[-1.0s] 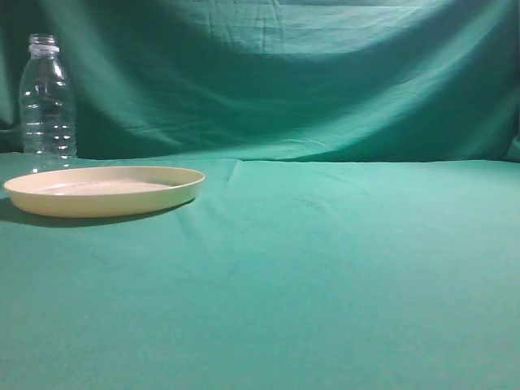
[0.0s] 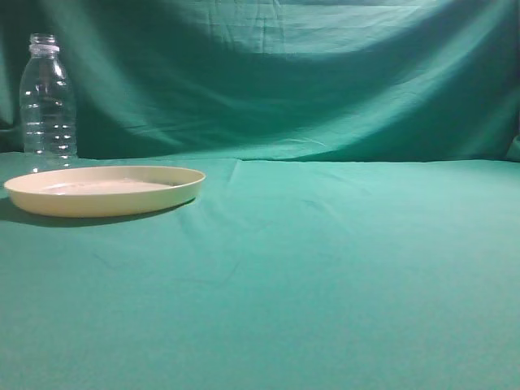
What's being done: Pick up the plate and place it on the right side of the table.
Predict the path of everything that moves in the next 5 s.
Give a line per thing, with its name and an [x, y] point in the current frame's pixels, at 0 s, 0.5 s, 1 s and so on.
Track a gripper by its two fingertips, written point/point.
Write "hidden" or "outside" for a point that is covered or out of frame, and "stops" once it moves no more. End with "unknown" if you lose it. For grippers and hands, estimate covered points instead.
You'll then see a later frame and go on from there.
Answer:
cream round plate: [104, 191] [104, 191] [104, 191] [104, 191] [104, 191] [104, 191] [137, 160] [207, 125] [420, 77] [487, 149] [482, 197]
black robot gripper: outside outside outside outside outside [167, 182]/[224, 180] [203, 137]/[234, 134] [233, 99]/[241, 96] outside outside outside

